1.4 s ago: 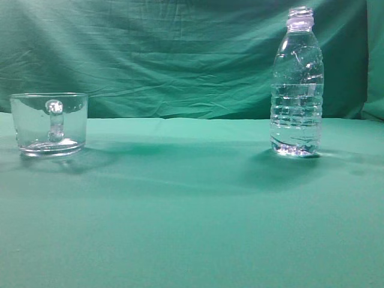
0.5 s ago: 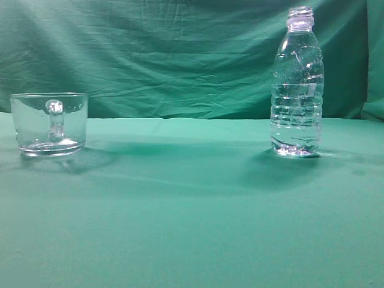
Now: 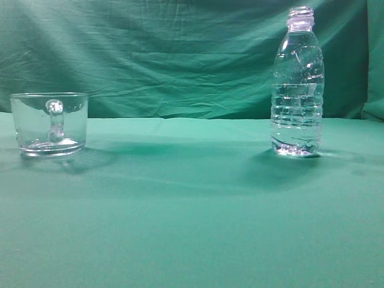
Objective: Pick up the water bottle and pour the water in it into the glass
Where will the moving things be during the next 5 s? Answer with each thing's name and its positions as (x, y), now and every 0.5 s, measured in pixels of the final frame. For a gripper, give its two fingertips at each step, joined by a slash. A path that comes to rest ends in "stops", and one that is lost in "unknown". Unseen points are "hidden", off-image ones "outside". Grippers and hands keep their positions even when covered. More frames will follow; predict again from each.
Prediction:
clear plastic water bottle: (297, 86) (297, 86) (297, 86) (296, 86) (294, 85) (292, 85) (290, 86) (256, 26) (188, 40) (139, 58) (122, 71)
robot's right gripper: outside outside outside (316, 28)/(360, 42) (274, 89)/(312, 99) (266, 108)/(285, 111) (267, 109)/(282, 111) (238, 54)/(253, 54) (169, 52)/(181, 45) (140, 85)/(149, 74) (132, 95)/(137, 80)

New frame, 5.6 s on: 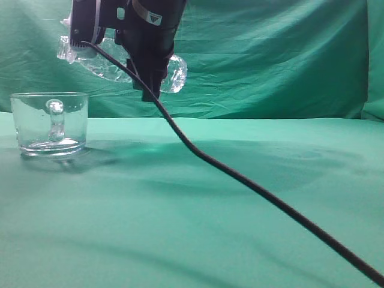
clear plastic water bottle: (124, 63) (127, 58) (128, 57) (141, 51) (186, 33) (231, 14) (270, 11) (287, 56) (296, 81) (295, 83) (293, 85)
robot's right gripper: (140, 84)/(139, 67) (141, 74)/(137, 57) (142, 73)/(138, 56) (145, 73)/(141, 56) (134, 95)/(140, 81) (180, 20)/(196, 17) (264, 25)/(278, 28) (279, 84)/(291, 85) (273, 111)/(284, 111) (265, 105)/(292, 109) outside

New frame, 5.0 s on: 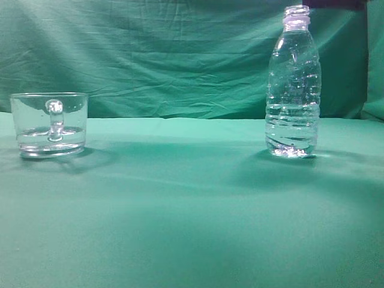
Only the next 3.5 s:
robot's right gripper: outside/(303, 1) outside stops

